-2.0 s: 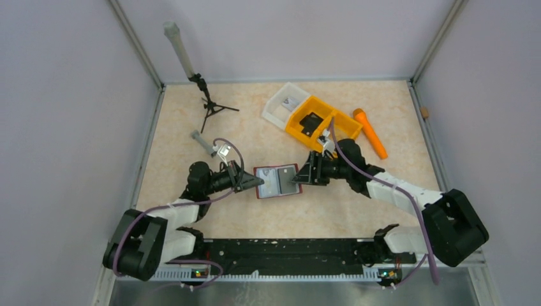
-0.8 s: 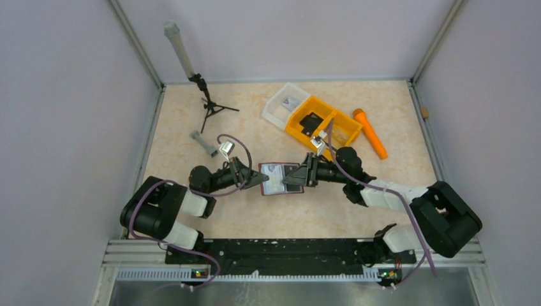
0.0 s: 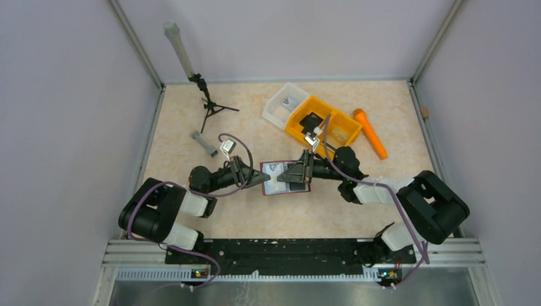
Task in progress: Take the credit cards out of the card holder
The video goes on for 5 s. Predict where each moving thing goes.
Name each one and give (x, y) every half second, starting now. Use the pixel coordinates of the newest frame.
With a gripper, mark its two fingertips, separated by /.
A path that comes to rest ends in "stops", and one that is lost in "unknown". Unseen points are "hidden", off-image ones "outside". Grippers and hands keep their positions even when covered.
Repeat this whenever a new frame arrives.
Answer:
red card holder: (285, 178) (286, 177) (282, 177) (283, 178) (281, 178) (280, 178) (280, 177) (273, 175) (264, 176) stops
silver credit card: (275, 178) (276, 177) (277, 177) (278, 177) (282, 176) (284, 176) (284, 175) (291, 171) (299, 132) (298, 96) (293, 98)
black credit card: (297, 177) (298, 176) (295, 178) (295, 178) (294, 178) (293, 178) (293, 177) (285, 175) (275, 176) (269, 178) (271, 180)
robot's left gripper: (270, 177)/(270, 177) (270, 176)/(270, 176) (271, 176)/(270, 176) (270, 176)/(270, 176) (270, 176)/(270, 176) (270, 175)/(270, 175) (270, 175)/(270, 175) (263, 171)/(263, 171) (258, 175)/(258, 175) (255, 176)/(255, 176) (255, 179)/(255, 179)
robot's right gripper: (278, 177)/(278, 178) (283, 175)/(283, 175) (284, 175)/(284, 175) (285, 175)/(285, 175) (289, 175)/(289, 175) (292, 174)/(292, 174) (290, 175)/(290, 175) (295, 171)/(295, 171) (303, 131)/(303, 131) (301, 96)/(301, 96) (294, 95)/(294, 95)

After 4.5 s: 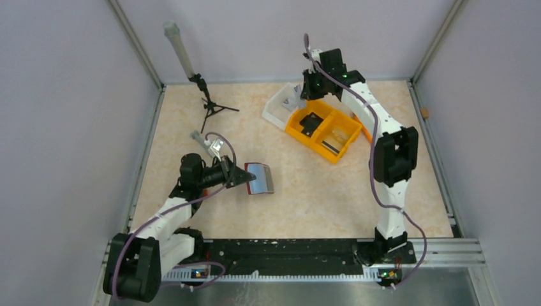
silver credit card: (298, 96) (293, 98) (289, 101) hidden hidden (326, 139) (323, 140) (320, 142) hidden hidden hidden
white bin: (285, 106) (285, 106) (285, 107) (296, 120) (316, 143) (323, 146) stops
yellow two-compartment bin: (324, 128) (324, 129) (324, 131) (339, 142) (363, 157) (372, 159) stops
robot's right gripper: (301, 97)/(301, 97) (294, 95)/(294, 95) (292, 94)/(292, 94) (302, 112)/(302, 112) (324, 139)/(324, 139) (330, 143)/(330, 143) (324, 132)/(324, 132) (331, 142)/(331, 142) (331, 140)/(331, 140) (329, 132)/(330, 146) (309, 136)/(323, 144)

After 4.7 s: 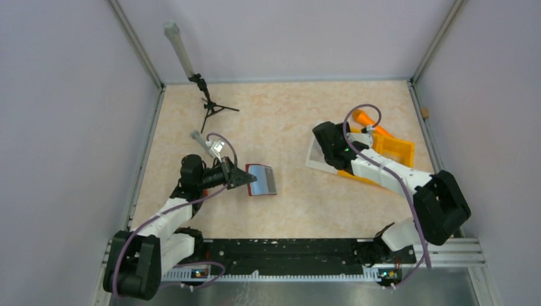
red card holder: (261, 180) (264, 175) (267, 170) (271, 167) (276, 165) (279, 163) (279, 163) (280, 165) (280, 168) (281, 170) (282, 173)
black credit card: (270, 180) (274, 174) (279, 169) (285, 166) (290, 163) (292, 161) (291, 162) (291, 165) (293, 168) stops
robot's left gripper: (256, 178)/(256, 178) (257, 175)/(257, 175) (258, 166)/(258, 166) (261, 164)/(261, 164) (263, 162)/(263, 162) (263, 162)/(263, 162) (263, 162)/(263, 162) (266, 165)/(266, 165) (264, 168)/(264, 168) (265, 169)/(264, 169) (254, 157)/(260, 158)
robot's right gripper: (324, 129)/(328, 142) (300, 151)/(317, 150) (294, 168)/(304, 166) (294, 162)/(297, 162) (295, 162)/(294, 162) (298, 162)/(294, 162) (297, 162)/(294, 163) (293, 165)/(292, 166) (290, 167)/(289, 168) stops

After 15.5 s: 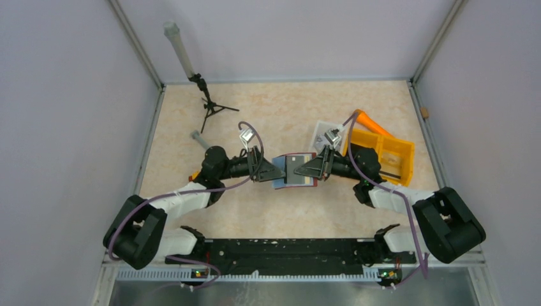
red card holder: (295, 171) (294, 171) (291, 169) (289, 170) (288, 170) (289, 169) (291, 168) (330, 144) (372, 119) (397, 100) (415, 101)
black credit card: (295, 170) (296, 170) (292, 169) (289, 170) (287, 170) (282, 168) (273, 164) (292, 160) (312, 157) (350, 146) (355, 140)
robot's left gripper: (285, 175)/(286, 174) (289, 175)/(289, 175) (285, 173)/(285, 173) (281, 173)/(281, 173) (280, 173)/(280, 173) (275, 171)/(275, 171) (268, 168)/(268, 168) (271, 165)/(271, 165) (298, 153)/(298, 153) (348, 146)/(348, 146) (349, 145)/(349, 145)
robot's right gripper: (295, 169)/(295, 169) (295, 169)/(295, 170) (295, 170)/(295, 170) (295, 170)/(295, 171) (295, 170)/(295, 171) (296, 170)/(296, 170) (298, 169)/(298, 169) (312, 180)/(313, 180) (360, 131)/(362, 131) (395, 108)/(397, 109) (411, 111)/(413, 112)

